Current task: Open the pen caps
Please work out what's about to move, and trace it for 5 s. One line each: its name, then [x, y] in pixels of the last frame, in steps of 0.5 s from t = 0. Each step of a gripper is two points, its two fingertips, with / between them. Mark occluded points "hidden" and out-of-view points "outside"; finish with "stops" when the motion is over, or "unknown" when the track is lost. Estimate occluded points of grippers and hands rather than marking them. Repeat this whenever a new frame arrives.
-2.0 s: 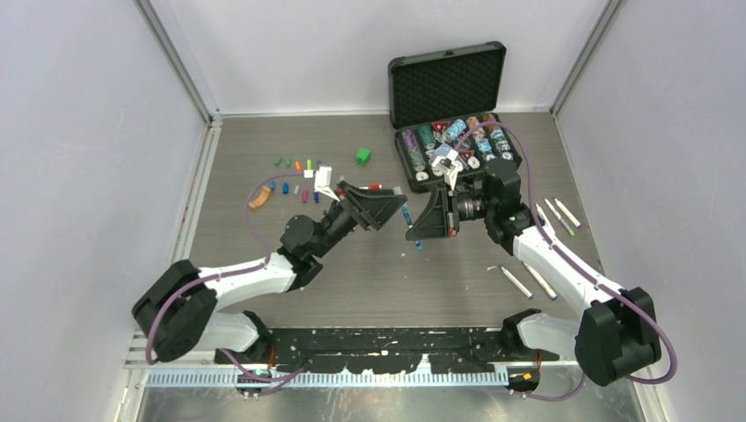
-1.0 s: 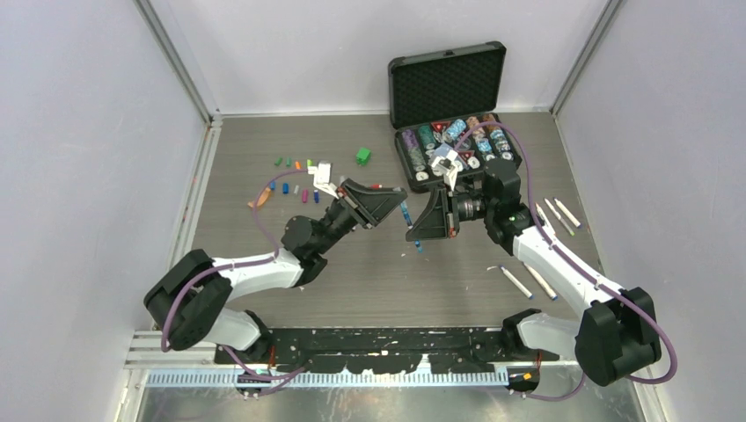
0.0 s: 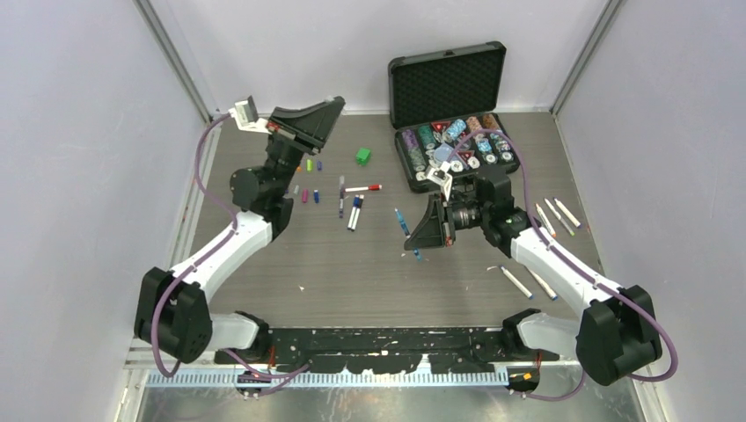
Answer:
blue pen body: [407, 233] [421, 239] [427, 240] [428, 242] [429, 243] [429, 243] [433, 241] [435, 247] [433, 250] [431, 254] [429, 258]
clear cap of blue pen: [336, 101] [309, 161] hidden [264, 222] [267, 220] [267, 220] [267, 220] hidden hidden hidden hidden
robot's left gripper: [341, 99]/[341, 99] [314, 163]/[316, 162] [277, 224]/[279, 224] [262, 224]/[264, 224] [267, 222]/[270, 221] [263, 221]/[272, 219] [247, 200]/[275, 194] [255, 225]/[288, 219] [257, 224]/[290, 219] [257, 224]/[291, 219] [277, 219]/[305, 213]
robot's right gripper: [405, 246]/[404, 245] [419, 250]/[420, 248] [426, 251]/[427, 249] [428, 252]/[429, 251] [429, 253]/[430, 251] [430, 254]/[431, 253] [433, 251]/[434, 249] [435, 259]/[437, 258] [436, 259]/[438, 257] [433, 261]/[440, 255] [429, 261]/[436, 253]

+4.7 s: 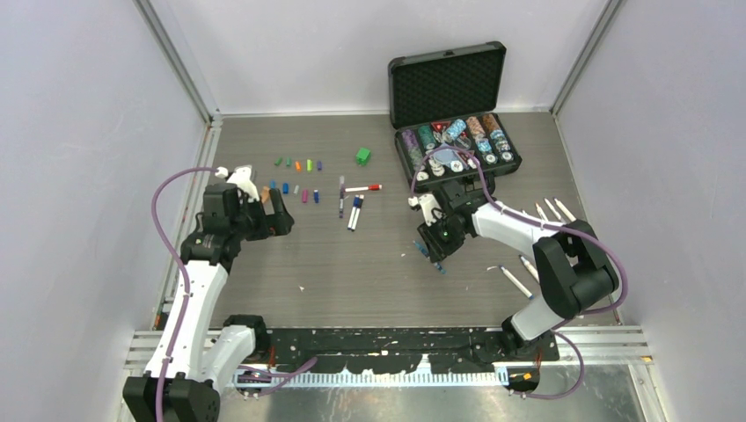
purple pen body: [342, 198] [342, 198] [342, 198] [342, 198] [341, 198] [339, 195] [336, 186] [350, 190] [390, 209] [408, 211] [411, 212]
clear cap of purple pen: [342, 182] [342, 182] [342, 182] [342, 182] hidden hidden hidden [348, 165] [386, 185] [403, 188] [406, 188]
robot's left gripper: [259, 224]/[292, 219] [295, 223]/[317, 213] [312, 213]/[335, 204] [330, 194]/[345, 193] [334, 199]/[344, 199] [338, 198]/[342, 199] [335, 190]/[338, 191] [342, 195]/[344, 194] [398, 212]/[399, 212] [410, 214]/[412, 213] [405, 212]/[419, 209]
robot's right gripper: [432, 260]/[439, 254] [430, 256]/[436, 248] [436, 256]/[442, 248] [438, 256]/[444, 247] [438, 256]/[444, 248] [438, 257]/[444, 248] [438, 258]/[444, 249] [426, 254]/[430, 247] [409, 238]/[412, 234] stops

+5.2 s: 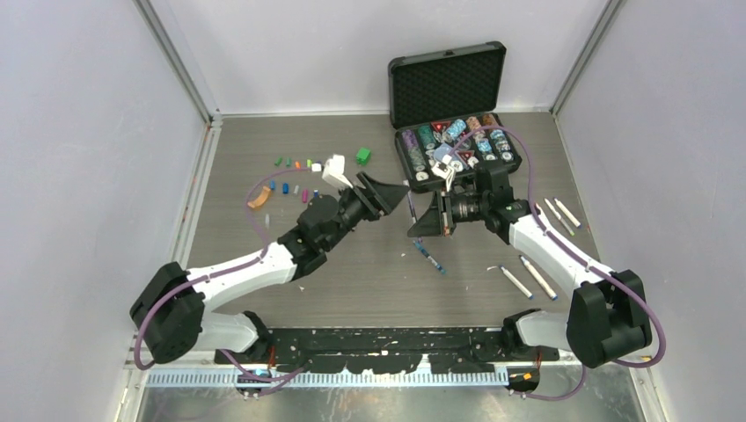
purple pen body: [413, 212] [413, 215] [413, 218] [412, 221] [412, 223] [426, 229] [441, 236] [453, 243] [448, 248] stops
clear cap of purple pen: [407, 188] [406, 191] [406, 194] [405, 196] [403, 198] [364, 208] [324, 218] [288, 226] [284, 226] stops
robot's left gripper: [394, 190]/[407, 186] [396, 184]/[408, 178] [405, 189]/[408, 188] [405, 192]/[411, 190] [404, 191]/[406, 190] [325, 108]/[327, 106] [296, 205]/[299, 204] [288, 221]/[291, 220] [279, 224]/[286, 223] [280, 220]/[288, 219] [332, 210]/[341, 206]
robot's right gripper: [409, 233]/[409, 233] [410, 239]/[410, 239] [410, 241]/[411, 241] [410, 242]/[411, 241] [410, 243]/[410, 242] [413, 253]/[414, 252] [447, 251]/[448, 250] [454, 252]/[456, 251] [454, 258]/[457, 256] [451, 260]/[460, 254] [451, 248]/[462, 240]

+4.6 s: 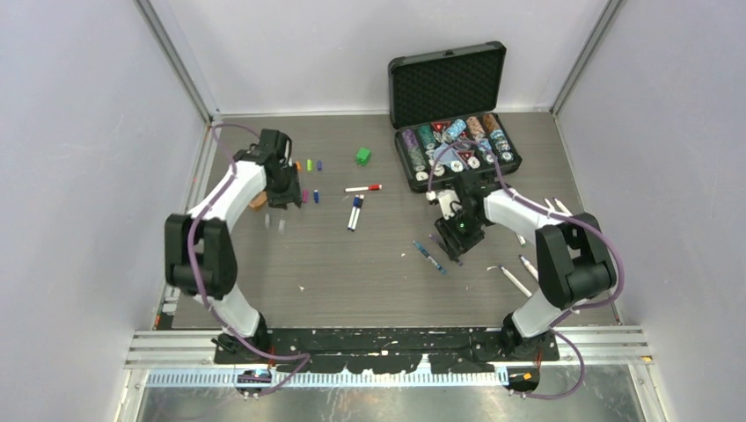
white body of black marker: [357, 215] [357, 215] [357, 215] [356, 214] [355, 214] [366, 208] [381, 221] [385, 224] [386, 222] [394, 220] [394, 224]
black marker cap: [360, 202] [360, 202] [360, 202] [359, 201] [358, 200] [366, 193] [377, 205] [380, 207] [380, 207] stops
white body of blue marker: [352, 213] [352, 213] [352, 213] [352, 213] [350, 212] [360, 208] [375, 221] [377, 224] [374, 223] [361, 225] [362, 230]
blue marker cap: [356, 200] [356, 200] [356, 200] [356, 200] hidden [360, 193] [373, 206] [375, 209] [371, 208] [359, 209] [367, 216]
robot's left gripper: [288, 208]/[300, 205] [339, 214]/[349, 212] [346, 207]/[353, 207] [348, 214]/[355, 214] [348, 215]/[349, 215] [360, 210]/[361, 210] [374, 223]/[375, 223] [379, 225]/[380, 225] [374, 223]/[374, 222] [355, 226]/[360, 224] [348, 212]/[368, 207]
robot's right gripper: [452, 258]/[462, 251] [450, 251]/[460, 242] [449, 252]/[459, 244] [450, 252]/[459, 244] [448, 253]/[457, 245] [425, 245]/[433, 237] [383, 229]/[393, 221] [383, 233]/[388, 229] [386, 233]/[386, 233] [397, 231]/[397, 231] [395, 235]/[396, 234]

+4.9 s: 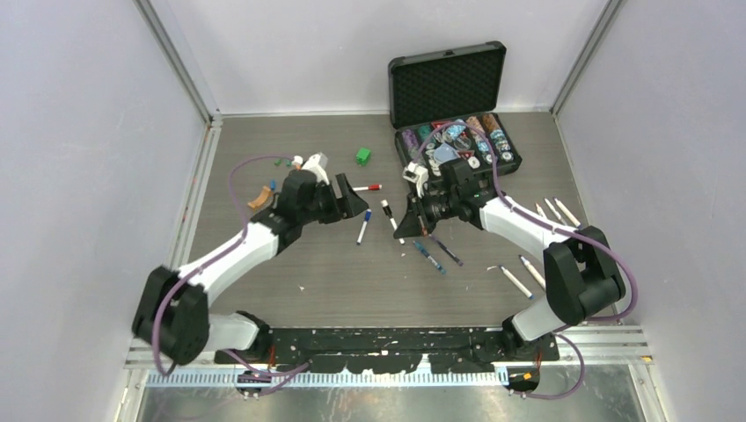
white body of black marker: [394, 224] [394, 224] [393, 226] [386, 225] [406, 223] [451, 220] [464, 225] [465, 239] [466, 245] stops
black marker cap: [386, 209] [386, 208] [385, 211] [346, 175] [309, 174] [294, 219] [290, 232] stops
robot's left gripper: [346, 211]/[367, 205] [372, 219]/[386, 212] [389, 206]/[391, 205] [370, 190]/[372, 188] [305, 149]/[307, 147] [289, 223]/[293, 222] [290, 230]/[294, 229] [288, 231]/[294, 230] [290, 207]/[300, 205] [347, 231]/[362, 231] [360, 224]/[368, 225]
robot's right gripper: [395, 235]/[396, 234] [394, 234]/[395, 234] [393, 236]/[394, 236] [383, 223]/[383, 223] [393, 244]/[394, 244] [460, 222]/[460, 221] [466, 232]/[467, 232] [467, 243]/[468, 243] [466, 251]/[469, 249] [464, 245]/[471, 241] [458, 237]/[465, 233]

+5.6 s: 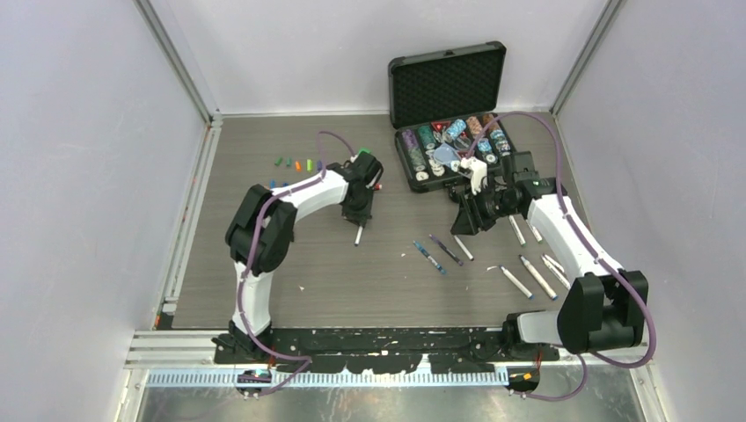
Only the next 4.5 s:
white body of blue marker: [360, 230] [380, 224] [411, 217] [411, 217] [410, 218] [410, 222] [407, 241] [469, 218] [482, 225] [483, 233]
blue marker cap: hidden [378, 206] [405, 198] [405, 199] [404, 201] [394, 191] [327, 124] hidden [307, 239] [305, 240]
robot's left gripper: [362, 225]/[363, 225] [384, 209]/[385, 208] [409, 208]/[410, 208] [404, 207]/[413, 203] [406, 201]/[412, 198] [405, 198]/[407, 197] [324, 120]/[326, 118] [321, 216]/[325, 215] [305, 246]/[310, 246] [301, 240]/[308, 240]
robot's right gripper: [451, 232]/[457, 227] [408, 231]/[414, 227] [402, 227]/[407, 225] [403, 227]/[404, 227] [402, 229]/[402, 229] [401, 230]/[402, 230] [400, 251]/[401, 250] [467, 225]/[469, 224] [483, 232]/[485, 231] [479, 245]/[480, 244]

